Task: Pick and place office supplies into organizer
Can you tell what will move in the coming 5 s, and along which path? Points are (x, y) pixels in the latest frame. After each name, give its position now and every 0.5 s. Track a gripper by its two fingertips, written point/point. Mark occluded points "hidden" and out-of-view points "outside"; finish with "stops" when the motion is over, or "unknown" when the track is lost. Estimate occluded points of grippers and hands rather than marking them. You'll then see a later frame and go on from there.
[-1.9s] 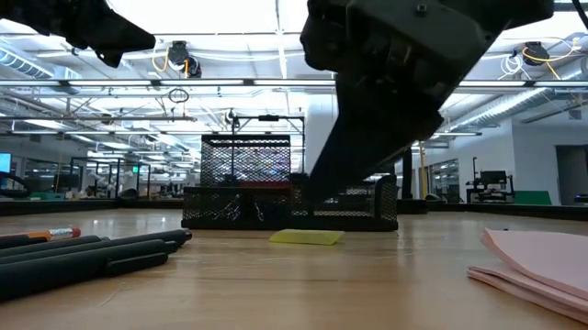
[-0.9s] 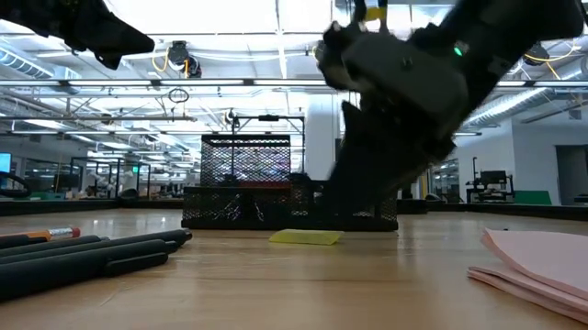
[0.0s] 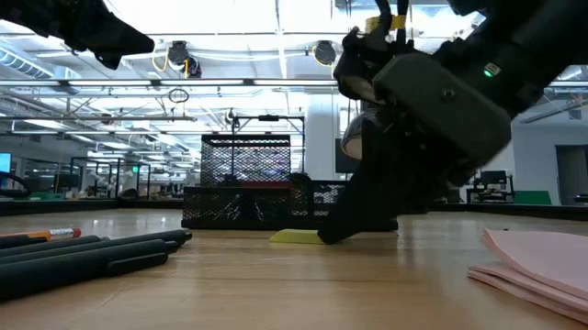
yellow eraser: (306, 237) (305, 237) (297, 226) (275, 184) (267, 180) (260, 177) (257, 180) (261, 193) (265, 203) stops
robot's left gripper: (157, 47)/(154, 44) (157, 47)/(154, 44) (157, 47)/(154, 44) (157, 46)/(155, 43) (157, 47)/(154, 44) (157, 47)/(154, 44) (157, 47)/(154, 44) (157, 47)/(154, 44) (158, 60)/(156, 56) (171, 28)/(168, 23) (153, 13)/(153, 7)
robot's right gripper: (329, 237)/(337, 234) (327, 259)/(335, 251) (325, 256)/(327, 253) (278, 149)/(281, 151) (261, 156)/(264, 155) (264, 169)/(266, 168) (264, 170)/(267, 169) (258, 163)/(264, 162) (296, 78)/(296, 80) (386, 72)/(386, 72) (443, 99)/(443, 99)

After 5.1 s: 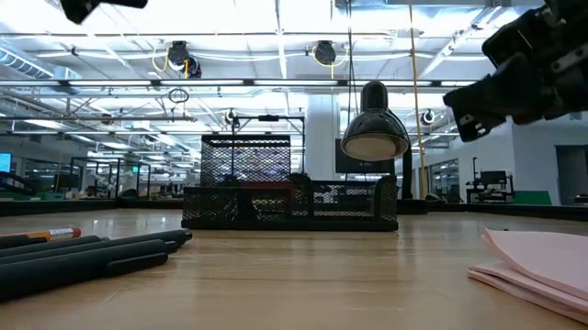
robot's left gripper: (151, 5)/outside outside outside (80, 118)/(88, 115) (22, 183)/(60, 176) outside/(34, 248) outside outside outside outside outside
robot's right gripper: (447, 102)/(447, 102) (461, 90)/(461, 90) (463, 87)/(463, 87) (485, 68)/(485, 68) (488, 57)/(488, 57) (488, 58)/(488, 58) (488, 61)/(488, 61) stops

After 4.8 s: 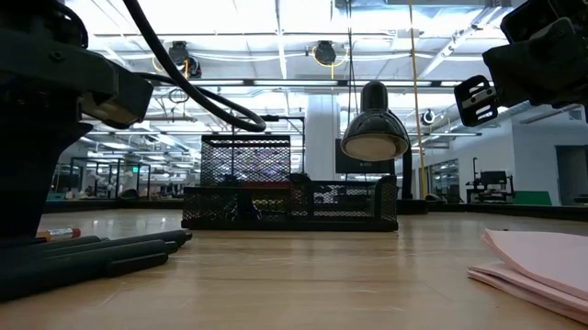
orange pencil: (28, 237) (37, 238) (59, 236) (136, 111) (259, 40) (287, 34) (282, 22) (268, 65) (262, 92) (267, 113) (269, 133)
robot's left gripper: outside outside/(3, 299) (82, 264)/(83, 265) (211, 96)/(212, 94) outside outside outside (285, 33)/(284, 30) (284, 61)/(283, 58) (290, 74)/(290, 72) (300, 107)/(299, 106)
robot's right gripper: (488, 63)/(488, 63) (489, 67)/(489, 67) (489, 66)/(489, 66) (488, 66)/(488, 66) (487, 56)/(487, 56) (487, 44)/(487, 44) (490, 32)/(490, 32) (489, 28)/(489, 28) (477, 34)/(477, 34) stops

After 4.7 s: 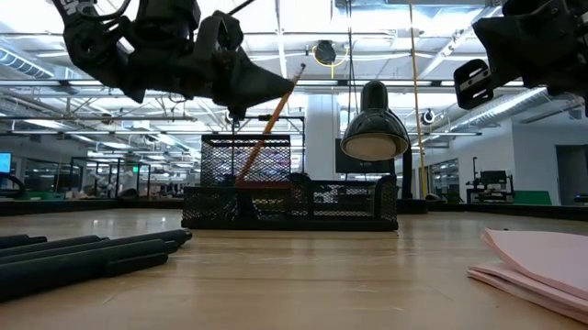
orange pencil: (270, 125) (268, 139) (267, 154) (265, 159) stops
robot's left gripper: (294, 87)/(293, 85) (299, 115)/(299, 113) (297, 125)/(297, 124) (297, 130)/(297, 122) (261, 41)/(264, 26) (94, 35)/(97, 17) outside outside outside outside outside

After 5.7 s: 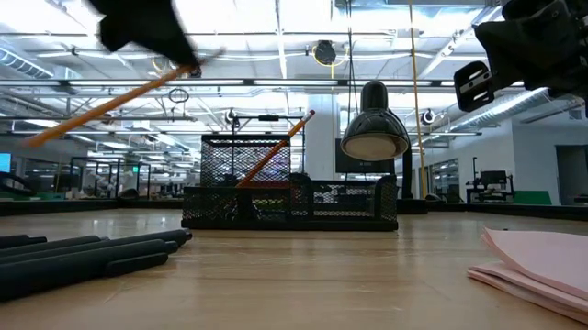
orange pencil: (124, 99) (240, 7) (288, 42) (262, 106) (259, 135) (256, 159) stops
robot's left gripper: (198, 71)/(199, 70) outside outside (282, 65)/(282, 64) (284, 119)/(284, 118) (286, 133)/(286, 131) (284, 122)/(285, 114) (189, 108)/(195, 95) (43, 158)/(41, 120) outside outside

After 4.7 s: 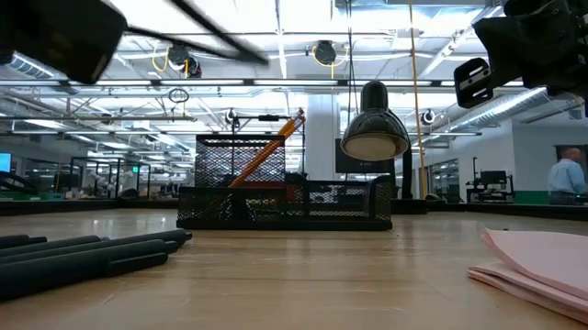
black pen: (17, 242) (17, 242) (19, 242) (14, 244) (47, 241) (105, 192) (219, 25) (251, 12) (281, 54) (275, 107) (270, 144)
black pen: (92, 250) (92, 250) (92, 250) (92, 250) (104, 252) (108, 252) stops
robot's left gripper: outside outside outside outside (36, 273)/(35, 274) (142, 201)/(143, 202) outside outside (288, 26)/(288, 24) (289, 86)/(289, 85) (287, 133)/(287, 133)

